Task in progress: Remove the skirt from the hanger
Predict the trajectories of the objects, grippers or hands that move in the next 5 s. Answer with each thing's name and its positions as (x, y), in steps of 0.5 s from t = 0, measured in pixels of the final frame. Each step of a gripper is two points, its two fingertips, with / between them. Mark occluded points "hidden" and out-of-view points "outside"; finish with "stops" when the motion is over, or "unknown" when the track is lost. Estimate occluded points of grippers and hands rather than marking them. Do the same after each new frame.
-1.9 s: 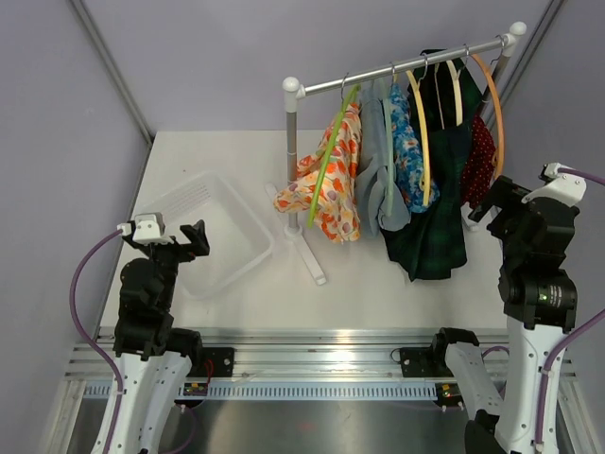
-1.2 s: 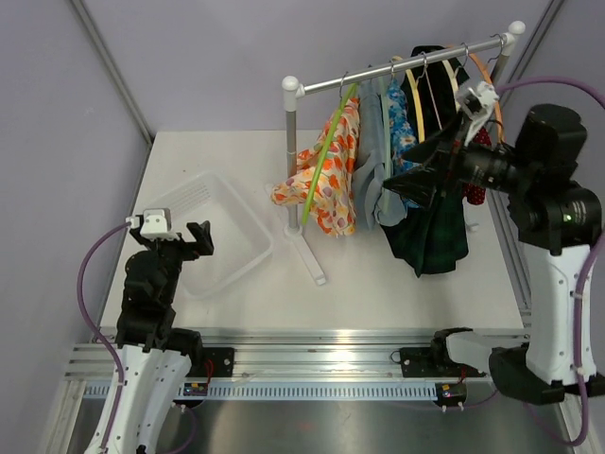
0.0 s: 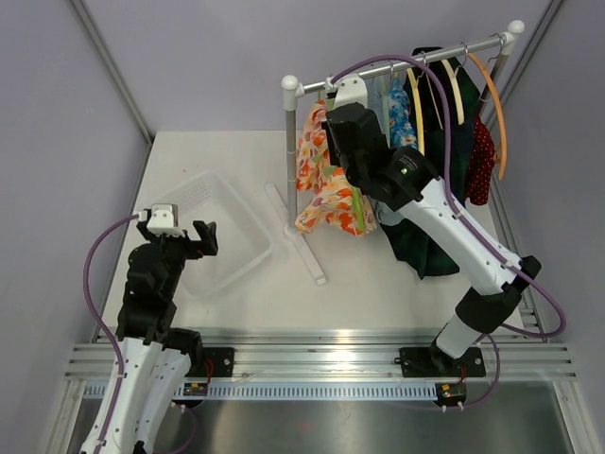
orange floral skirt: (330, 177) (335, 165) (353, 184) (357, 239) (356, 244) (368, 250) (308, 246) (324, 253) (197, 266) (303, 254) (318, 283)
lime green hanger: (343, 147) (353, 136) (385, 158) (380, 209) (382, 215) (383, 222) (388, 223) (395, 225) (391, 227) (384, 219) (384, 207)
light blue denim skirt: (381, 160) (382, 161) (386, 166) (373, 166) stops
robot's left gripper: (178, 222)/(214, 222) (186, 221)/(221, 224) (207, 210)/(238, 222) (285, 228)/(306, 256) (367, 260)/(393, 284) (360, 260)/(360, 260) (254, 219)/(254, 219) (274, 231)/(274, 231) (204, 205)/(204, 205) (294, 217)/(294, 217) (348, 246)/(348, 246)
robot's right gripper: (337, 139)/(342, 138) (349, 125)/(353, 124) (377, 148)/(382, 146) (377, 204)/(380, 202) (381, 213)/(384, 211) (385, 216)/(388, 214) (390, 214)/(393, 212) (392, 214)/(395, 212) (388, 220)/(391, 218) (383, 215)/(385, 212) (383, 197)/(386, 194)

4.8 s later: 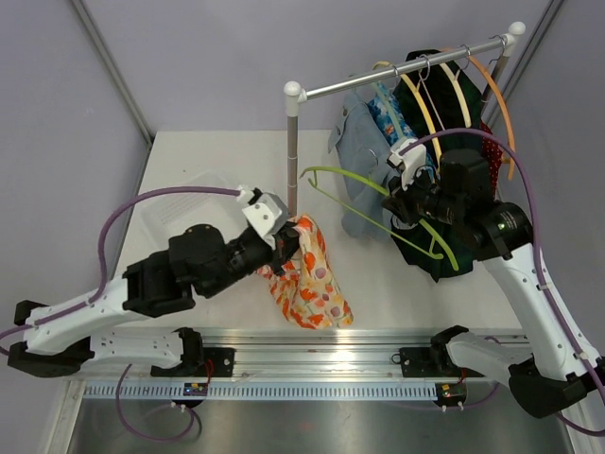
orange floral skirt: (306, 277) (342, 296) (349, 296) (335, 285) (332, 281) (332, 281) (332, 281) (331, 283) (325, 286) (305, 270) (240, 226)
lime green hanger: (385, 209) (383, 201) (375, 181) (361, 157) (346, 147) (331, 147) (331, 145) stops
robot's left gripper: (314, 228)/(314, 228) (382, 265)/(382, 265) (313, 235)/(314, 235) (282, 219)/(310, 242) (265, 234)/(292, 260) (298, 252)/(315, 285) (337, 271)/(349, 303) (336, 276)/(369, 276) (333, 290)/(334, 290) (310, 273)/(311, 273) (216, 194)/(217, 194)
robot's right gripper: (383, 202)/(386, 199) (383, 193)/(386, 190) (375, 174)/(378, 171) (358, 149)/(362, 146) (344, 140)/(348, 137) (332, 163)/(357, 134) (396, 230)/(415, 189) (394, 229)/(416, 195) (397, 225)/(421, 193) (405, 221)/(432, 190) (418, 212)/(450, 184)

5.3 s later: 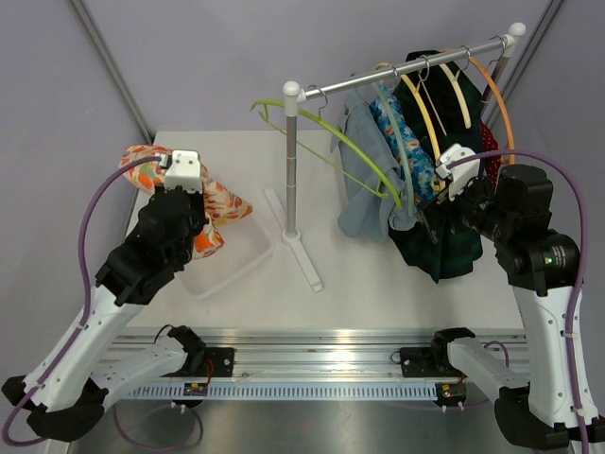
orange floral skirt: (186, 196) (225, 236) stops
lime green hanger: (331, 146) (327, 148) (330, 150) (332, 153) (328, 159) (323, 161) (320, 159) (314, 159) stops
light blue denim skirt: (372, 170) (372, 170) (372, 170) (372, 170) (372, 170) (371, 168) (373, 170) (367, 196) (366, 251) stops
pale mint hanger: (391, 138) (391, 138) (391, 138) (391, 138) (391, 138) (390, 132) (389, 130) (385, 157) (380, 213) (378, 218) (377, 217)
blue floral skirt: (404, 149) (404, 149) (404, 149) (404, 149) (404, 149) (405, 149) (405, 149) (397, 150) (386, 154) stops
robot's left gripper: (193, 188)/(193, 188) (219, 220)/(219, 220) (208, 233)/(237, 238) (197, 206)/(232, 214) (204, 221)/(237, 230) (203, 220)/(237, 230) (209, 220)/(241, 231) (229, 220)/(256, 241) (298, 260)/(316, 294) (350, 276)/(376, 304) (360, 275)/(373, 285)
robot's right gripper: (417, 213)/(449, 186) (417, 214)/(448, 187) (415, 214)/(446, 187) (403, 163)/(429, 149) (380, 136)/(394, 131) (389, 133)/(390, 132) (389, 130)/(391, 129) (393, 168)/(395, 167) (391, 218)/(392, 217) (385, 222)/(387, 222) (385, 224)/(386, 223)

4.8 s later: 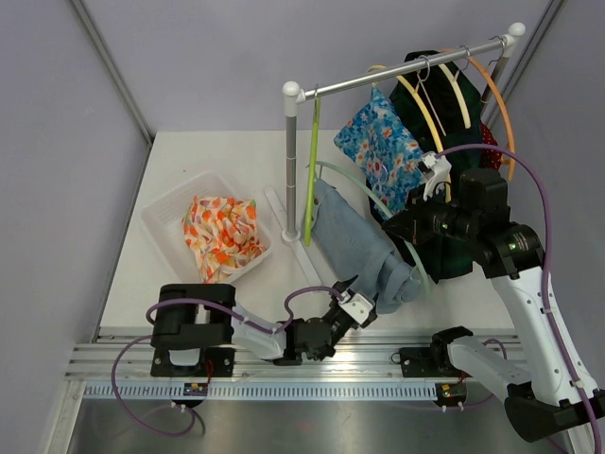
lime green hanger: (312, 160) (313, 158) (316, 160) (314, 159) (314, 159) (326, 159) (324, 148) (317, 142) (323, 148) (327, 156) (326, 158)
light blue denim skirt: (364, 252) (364, 252) (371, 270) (340, 274) (322, 287) (317, 283) (317, 272) (317, 269) (317, 269) (317, 271) (320, 273)
pale mint hanger: (376, 218) (378, 217) (383, 228) (390, 219) (390, 221) (390, 211) (395, 165) (373, 139) (363, 143) stops
robot's left gripper: (359, 276)/(378, 292) (370, 269)/(370, 269) (354, 267)/(354, 267) (285, 238)/(285, 238) (300, 257)/(300, 257) (292, 247)/(296, 250) (275, 241)/(303, 268) (273, 249)/(298, 277) (277, 252)/(301, 282) (304, 254)/(325, 284) (323, 274)/(329, 281)
robot's right gripper: (385, 224)/(386, 223) (386, 222)/(387, 222) (394, 228)/(395, 228) (404, 218)/(406, 217) (397, 224)/(398, 223) (396, 217)/(398, 216) (401, 163)/(403, 162) (370, 138)/(372, 137) (355, 143)/(358, 141) (396, 178)/(424, 152) (407, 211)/(434, 190)

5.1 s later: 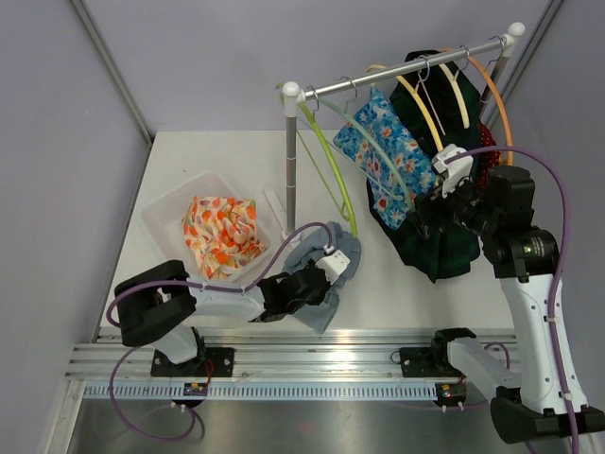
lime green hanger: (325, 158) (322, 152) (324, 147) (320, 146) (322, 144) (323, 144) (326, 146) (324, 150) (325, 154) (324, 157) (324, 159)
light blue denim skirt: (320, 273) (307, 285) (247, 231) (188, 220) (195, 239) stops
pale mint hanger: (364, 148) (362, 148) (360, 143) (356, 141) (357, 139) (356, 138) (357, 140) (359, 143) (365, 146) (363, 148) (358, 150)
blue floral skirt: (387, 157) (388, 160) (388, 161) (388, 160) (388, 160) (388, 160) (388, 160) (388, 160) (387, 155) (388, 157) (391, 184)
yellow hanger: (422, 125) (423, 125) (423, 125) (423, 125) (422, 125) (422, 125) (422, 125) (422, 125) (419, 120) (420, 124) (421, 155)
robot's left gripper: (326, 278)/(327, 279) (308, 277)/(310, 279) (234, 218)/(236, 219) (185, 205)/(187, 205) (197, 231)/(214, 230) (185, 208)/(220, 209) (205, 228)/(236, 237) (205, 228)/(236, 237) (206, 228)/(236, 238) (213, 227)/(242, 242) (237, 228)/(262, 251)
robot's right gripper: (408, 213)/(435, 192) (418, 204)/(449, 188) (420, 203)/(451, 188) (418, 204)/(449, 189) (416, 207)/(445, 189) (424, 166)/(455, 149) (429, 119)/(450, 113) (421, 124)/(434, 119) (420, 122)/(422, 122) (422, 112)/(424, 112) (426, 155)/(428, 154)

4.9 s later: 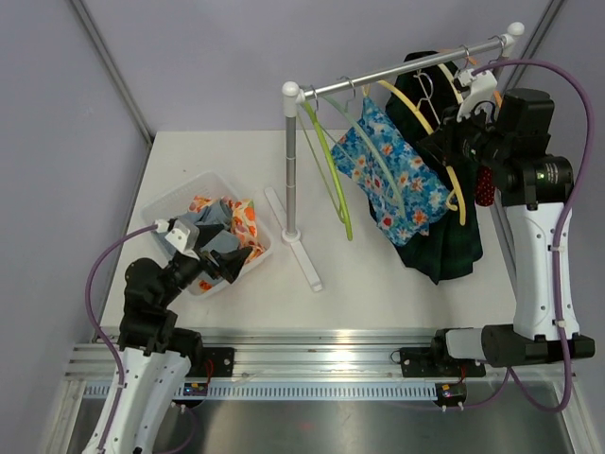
lime green hanger: (324, 159) (322, 159) (319, 159) (317, 159) (317, 159) (316, 159) (315, 159) (312, 159) (308, 158) (306, 157) (313, 159)
pale mint hanger: (359, 150) (356, 150) (351, 150) (346, 149) (342, 149) (339, 149) (338, 149) (337, 149) (337, 149) (337, 149) (347, 149)
blue floral skirt: (393, 173) (385, 217) (376, 241) (372, 241) (374, 241) (382, 245) (372, 250) (348, 265) (330, 278) (327, 286) (326, 287)
yellow hanger: (423, 145) (414, 187) (404, 213) (399, 216) (401, 215) (405, 214) (417, 213) (415, 208) (417, 186) (413, 150) (399, 131)
robot's left gripper: (225, 226)/(252, 246) (289, 255)/(308, 286) (358, 276)/(382, 307) (385, 264)/(413, 288) (399, 267)/(399, 267) (364, 261)/(364, 261) (316, 274)/(316, 274) (286, 259)/(286, 259) (291, 259)/(318, 284) (275, 256)/(303, 284) (271, 262)/(298, 291)
robot's right gripper: (424, 141)/(426, 140) (422, 191)/(424, 190) (406, 216)/(408, 216) (402, 218)/(404, 217) (403, 217)/(404, 216) (412, 217)/(414, 216) (421, 214)/(424, 214) (417, 214)/(419, 213) (421, 183)/(424, 182) (415, 148)/(417, 147) (401, 131)/(404, 130)

